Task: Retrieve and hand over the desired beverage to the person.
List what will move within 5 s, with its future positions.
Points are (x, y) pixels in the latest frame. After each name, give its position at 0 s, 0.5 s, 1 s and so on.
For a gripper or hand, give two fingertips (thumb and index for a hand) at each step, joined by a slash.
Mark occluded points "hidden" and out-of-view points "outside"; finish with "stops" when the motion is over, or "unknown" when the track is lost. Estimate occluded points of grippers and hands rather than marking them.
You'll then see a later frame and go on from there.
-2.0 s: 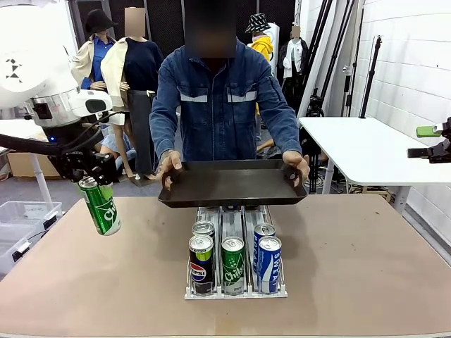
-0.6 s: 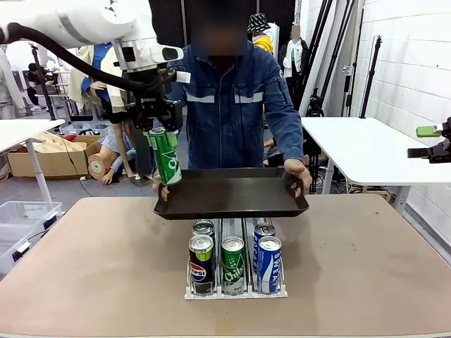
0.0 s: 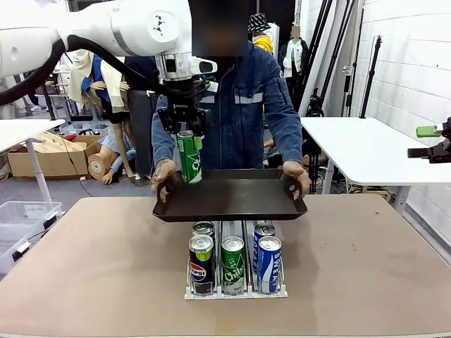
green Chilsung cider can: (190, 157) (194, 171) (197, 177) (196, 174) (195, 172) (195, 172) (195, 172) (195, 173) (195, 173) (195, 172) (198, 158)
dark brown serving tray: (230, 196) (229, 195) (231, 196) (231, 194) (231, 191) (231, 191) (231, 191) (231, 192) (231, 192) (231, 191) (232, 176)
hand on the left: (158, 182)/(163, 201) (156, 182)/(163, 200) (159, 183)/(165, 201) (158, 180)/(165, 198) (157, 178)/(164, 196) (157, 177)/(164, 195) (157, 178)/(164, 196) (157, 178)/(164, 197) (157, 179)/(164, 197) (157, 178)/(165, 196) (164, 166)/(169, 180)
hand on the right: (302, 180)/(295, 199) (301, 180)/(295, 199) (302, 180)/(296, 200) (303, 178)/(296, 197) (303, 176)/(296, 194) (303, 175)/(296, 194) (303, 176)/(296, 194) (302, 176)/(296, 195) (302, 176)/(295, 195) (302, 175)/(295, 194) (301, 162)/(295, 179)
robot's left gripper: (197, 150)/(180, 147) (202, 163)/(185, 160) (204, 171)/(189, 167) (205, 169)/(189, 165) (206, 164)/(184, 159) (206, 148)/(180, 143) (205, 148)/(179, 143) (205, 148)/(179, 143) (205, 148)/(179, 143) (205, 149)/(179, 143) (202, 126)/(175, 126)

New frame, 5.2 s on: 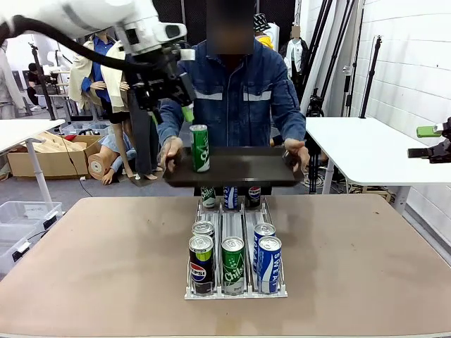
green Chilsung cider can: (200, 149) (206, 133) (208, 136) (208, 150) (207, 161) stops
dark brown serving tray: (233, 167) (235, 148) (234, 148) (231, 161) (229, 171) stops
black Pepsi can: (253, 188) (253, 188) (253, 188) (253, 188) (253, 188) (253, 188) (253, 187) (255, 175) (258, 140) (255, 123) (256, 125)
hand on the left: (168, 158)/(171, 170) (181, 143)/(182, 152) (187, 145)/(185, 152) (187, 158)/(184, 164) (187, 169)/(183, 174) stops
hand on the right: (301, 153)/(295, 170) (284, 132)/(287, 149) (276, 132)/(282, 148) (272, 146)/(278, 162) (266, 159)/(273, 174) (252, 168)/(270, 179) (248, 173)/(265, 183) (247, 166)/(264, 175) (249, 132)/(266, 141) (246, 117)/(264, 121) (247, 118)/(264, 122)
robot's left gripper: (189, 122)/(162, 124) (147, 118)/(127, 132) (117, 124)/(113, 145) (110, 142)/(109, 165) (111, 144)/(113, 166) stops

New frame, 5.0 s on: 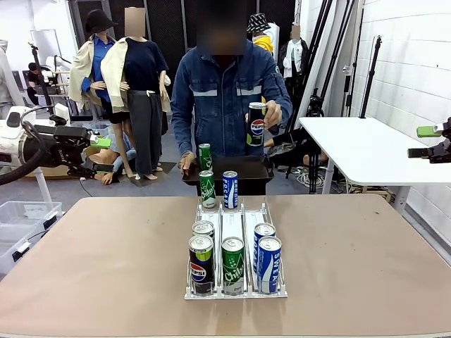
black Pepsi can: (256, 125) (256, 125) (256, 128) (255, 155) (254, 183) (254, 187) stops
hand on the right: (247, 118)/(264, 122) (247, 118)/(264, 123) (247, 120)/(265, 125) (246, 148)/(264, 154) (246, 174)/(264, 182) (244, 177)/(269, 187) (263, 161)/(272, 174) (261, 155)/(267, 169) (258, 154)/(264, 170) (263, 153)/(266, 168) (267, 153)/(269, 168)
robot's left gripper: (110, 146)/(113, 168) (110, 146)/(113, 168) (110, 146)/(113, 168) (110, 146)/(113, 168) (110, 146)/(113, 168) (110, 146)/(113, 168) (110, 146)/(113, 168) (113, 146)/(115, 168) (136, 150)/(127, 170) (176, 175)/(155, 187) (204, 187)/(176, 191)

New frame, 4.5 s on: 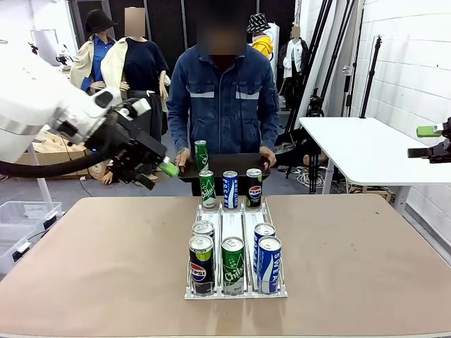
hand on the right: (263, 153)/(266, 168) (267, 153)/(269, 168) (270, 154)/(271, 168) stops
robot's left gripper: (176, 175)/(155, 187) (204, 187)/(176, 191) (215, 205)/(184, 202) (216, 219)/(184, 214) (215, 230)/(183, 224) (217, 240)/(185, 233) (216, 245)/(183, 238) (217, 252)/(184, 244) (218, 255)/(185, 247) (217, 255)/(186, 248) (211, 259)/(188, 254)

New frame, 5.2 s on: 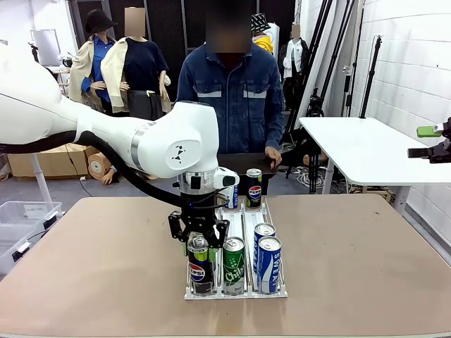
black Pepsi can: (201, 265) (201, 265) (201, 263) (198, 246) (185, 208) (172, 189) (147, 186) (122, 190) (116, 195) stops
black Pepsi can: (204, 249) (204, 249) (204, 249) (205, 251) (206, 260) (203, 265) stops
robot's left gripper: (211, 259)/(189, 254) (211, 259)/(189, 254) (211, 259)/(189, 254) (210, 241)/(187, 236) (197, 201)/(173, 195) (184, 185)/(160, 180) (154, 178)/(131, 173) (128, 184)/(104, 182) (125, 188)/(102, 186) stops

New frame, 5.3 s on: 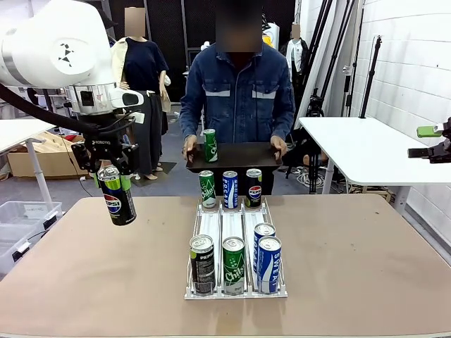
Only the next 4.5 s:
green Chilsung cider can: (210, 146) (206, 137) (197, 159) (193, 178) (192, 186) stops
dark brown serving tray: (234, 157) (234, 152) (232, 178) (232, 198) (232, 205) stops
black Pepsi can: (117, 195) (117, 195) (120, 196) (130, 186) (139, 170) (155, 163) (184, 164) (208, 161) (224, 161) (236, 163)
hand on the left: (189, 149)/(190, 161) (186, 141)/(183, 156) (171, 161)/(168, 183) (167, 180)/(161, 205) (168, 188)/(160, 213) (166, 188)/(161, 213) (162, 185)/(160, 209) (157, 190)/(159, 209) (156, 191)/(158, 210) (154, 192)/(157, 211)
hand on the right: (278, 146)/(277, 158) (285, 140)/(284, 154) (294, 163)/(294, 180) (300, 180)/(300, 199) (301, 186)/(300, 205) stops
robot's left gripper: (125, 189)/(102, 186) (125, 188)/(102, 186) (125, 189)/(103, 186) (140, 178)/(117, 177) (148, 162)/(123, 160) (167, 154)/(143, 150) (198, 156)/(176, 150) (220, 152)/(200, 146) (235, 156)/(215, 150) (248, 158)/(228, 152)

